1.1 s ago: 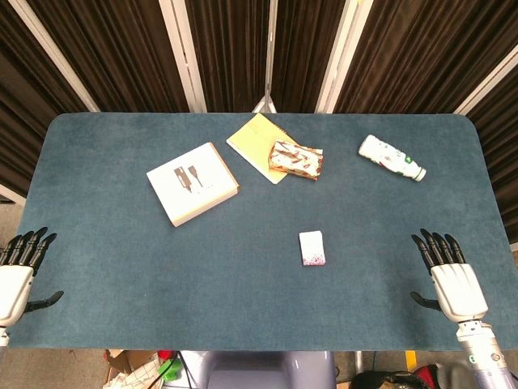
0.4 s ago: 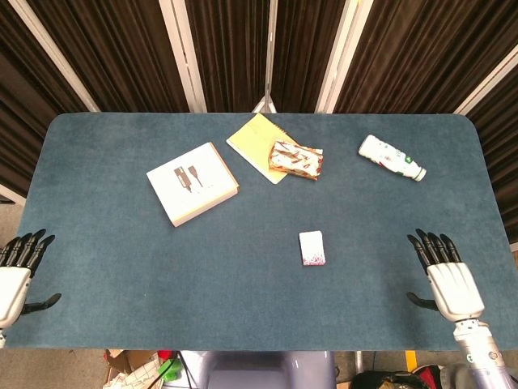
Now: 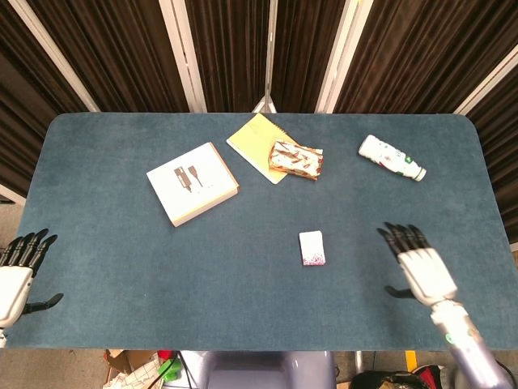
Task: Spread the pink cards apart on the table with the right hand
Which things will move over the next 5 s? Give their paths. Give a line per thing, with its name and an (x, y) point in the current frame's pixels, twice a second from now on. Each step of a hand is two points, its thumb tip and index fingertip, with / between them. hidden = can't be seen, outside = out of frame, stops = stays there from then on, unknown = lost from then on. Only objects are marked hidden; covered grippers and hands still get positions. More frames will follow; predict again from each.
stack of pink cards: (312, 248) (312, 248) (312, 248) (312, 248) (312, 248) (312, 249) (310, 250) (320, 242) (349, 241) stops
right robot hand: (385, 288)/(377, 229) (342, 276)/(327, 226) (316, 268)/(306, 224) (318, 267)/(312, 223) (317, 268)/(312, 225) (315, 268)/(312, 228) (314, 268)/(312, 229) (323, 262)/(323, 222) (349, 259)/(352, 221) (352, 260)/(352, 217) (338, 266)/(335, 220)

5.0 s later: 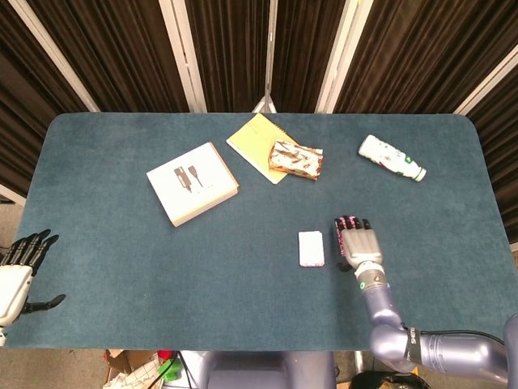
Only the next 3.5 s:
stack of pink cards: (311, 249) (311, 249) (311, 249) (310, 252) (297, 253) (278, 259) (271, 263) (272, 263)
right robot hand: (338, 266)/(335, 220) (316, 275)/(309, 230) (310, 272)/(304, 229) (310, 271)/(306, 232) (298, 272)/(293, 233) (279, 278)/(273, 238) (273, 284)/(265, 243) (277, 289)/(264, 242)

